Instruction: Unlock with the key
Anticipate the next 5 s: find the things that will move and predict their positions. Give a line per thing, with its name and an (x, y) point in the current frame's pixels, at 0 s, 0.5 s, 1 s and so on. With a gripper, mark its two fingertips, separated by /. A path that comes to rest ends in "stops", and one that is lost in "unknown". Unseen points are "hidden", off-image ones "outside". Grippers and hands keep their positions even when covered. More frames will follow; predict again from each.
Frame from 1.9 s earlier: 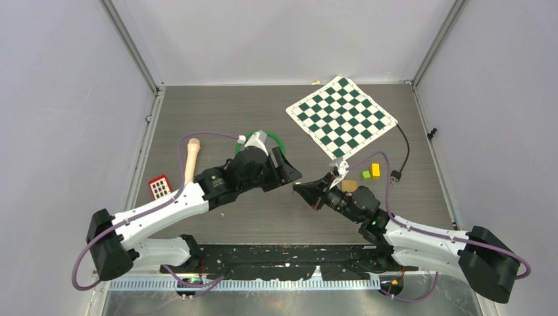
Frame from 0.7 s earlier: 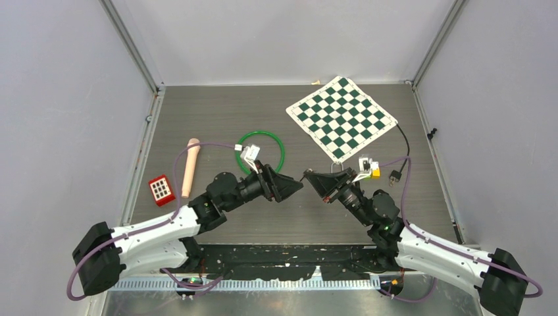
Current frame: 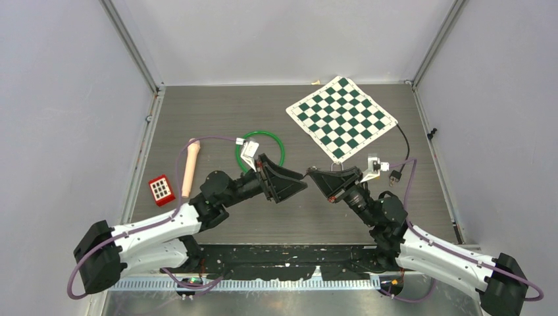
small metal keys on a ring: (309, 173) (310, 174) (308, 175) (298, 172) (288, 179) (282, 200) (279, 207) (278, 208) (279, 206) (281, 204) (283, 204)
robot's left gripper: (303, 175)/(306, 183) (299, 177)/(304, 183) (306, 180)/(308, 183) (300, 176)/(301, 176) (279, 183)/(279, 183) (275, 204)/(275, 205) (274, 209)/(274, 210) (276, 208)/(276, 208) (276, 208)/(276, 208) stops
robot's right gripper: (310, 171)/(310, 170) (312, 171)/(312, 171) (307, 173)/(307, 173) (307, 177)/(309, 172) (313, 181)/(320, 169) (289, 204)/(290, 193) (283, 210)/(282, 204) (280, 209)/(279, 205) (280, 208)/(279, 207) (284, 208)/(283, 202) (286, 200)/(286, 188)

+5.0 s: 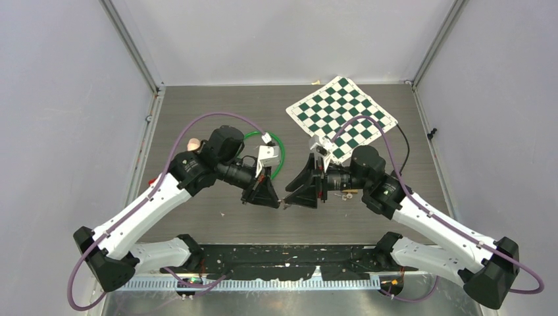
small metal keys on a ring: (283, 204) (284, 204) (284, 203) (284, 203) (284, 203) (283, 203) (283, 203) (285, 204) (296, 190) (305, 184) (310, 183)
robot's left gripper: (280, 205)/(280, 205) (282, 204)/(282, 204) (281, 204)/(281, 204) (281, 204)/(281, 204) (282, 203)/(282, 204) (282, 203)/(282, 204) (281, 204)/(281, 204) (280, 204)/(280, 205) (256, 172)/(273, 184) (239, 176)/(261, 168) (252, 178)/(267, 170)
robot's right gripper: (285, 200)/(285, 188) (284, 199)/(284, 194) (285, 201)/(285, 196) (286, 201)/(286, 197) (286, 201)/(286, 198) (286, 203)/(285, 198) (286, 203)/(285, 198) (285, 200)/(285, 200) (295, 186)/(295, 186) (308, 181)/(308, 181) (313, 177)/(313, 177)

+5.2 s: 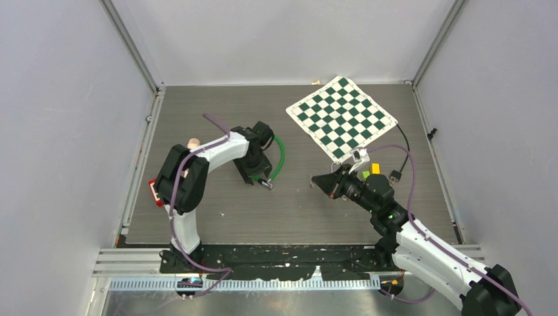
small metal keys on a ring: (311, 182) (307, 187) (303, 192) (299, 197) (294, 197) (291, 195) (288, 193) stops
green cable lock: (261, 157) (263, 161) (266, 164) (268, 167) (269, 164) (271, 160) stops
robot's left gripper: (253, 183)/(266, 176) (254, 184)/(264, 178) (258, 183)/(260, 181) (262, 193)/(264, 190) (268, 186)/(269, 182) stops
robot's right gripper: (314, 178)/(314, 178) (314, 178)/(314, 178) (310, 183)/(310, 183) (300, 194)/(300, 194) (288, 195)/(289, 195) (288, 193)/(289, 193) stops

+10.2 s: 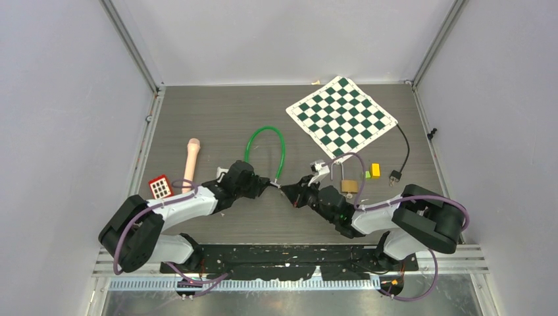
small metal keys on a ring: (281, 189) (277, 184) (278, 185) (278, 185) (271, 185) (272, 182) (272, 181) (273, 180) (272, 179) (269, 181) (269, 184)
green cable lock: (264, 156) (262, 151) (262, 146) (265, 141) (300, 147) (316, 182) (315, 183) stops
robot's left gripper: (267, 183)/(268, 180) (264, 178)/(265, 175) (264, 173)/(265, 170) (265, 168)/(265, 166) (275, 160)/(276, 158) (289, 165)/(287, 162) (267, 152)/(280, 154) (265, 167)/(281, 179) (277, 160)/(288, 171) (286, 163)/(290, 168) (289, 170)/(290, 172)
robot's right gripper: (282, 187)/(283, 186) (280, 182)/(280, 182) (282, 178)/(282, 178) (279, 182)/(279, 182) (272, 183)/(272, 183) (275, 183)/(275, 183) (275, 188)/(276, 188) (275, 188)/(275, 188) stops

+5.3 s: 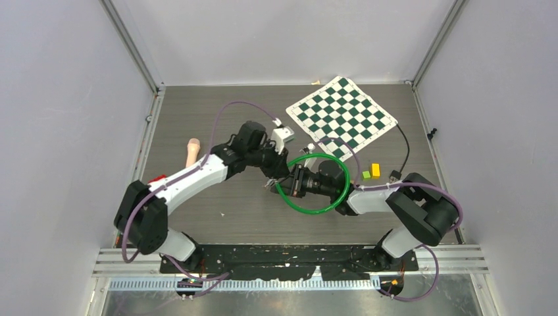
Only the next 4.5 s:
small metal keys on a ring: (269, 185) (262, 183) (256, 183) (249, 191) (240, 183) (239, 179) (220, 216) (209, 222) (208, 222) (237, 228)
green cable lock: (310, 183) (310, 181) (307, 176) (297, 169) (284, 149) (278, 146) (246, 179) (239, 186) (239, 186) (249, 188)
robot's left gripper: (287, 171)/(289, 173) (285, 161)/(286, 163) (281, 158)/(282, 159) (265, 165)/(267, 166) (251, 151)/(253, 150) (244, 149)/(244, 147) (244, 147)/(244, 146) (223, 169)/(242, 161) (240, 199)/(262, 206) (264, 198)/(266, 199)
robot's right gripper: (271, 189)/(272, 189) (275, 183)/(282, 183) (287, 181)/(299, 179) (307, 178)/(328, 174) (309, 172)/(331, 165) (309, 174)/(330, 167) (297, 177)/(315, 165) (286, 188)/(301, 174) (287, 192)/(302, 177) (295, 186)/(312, 173)

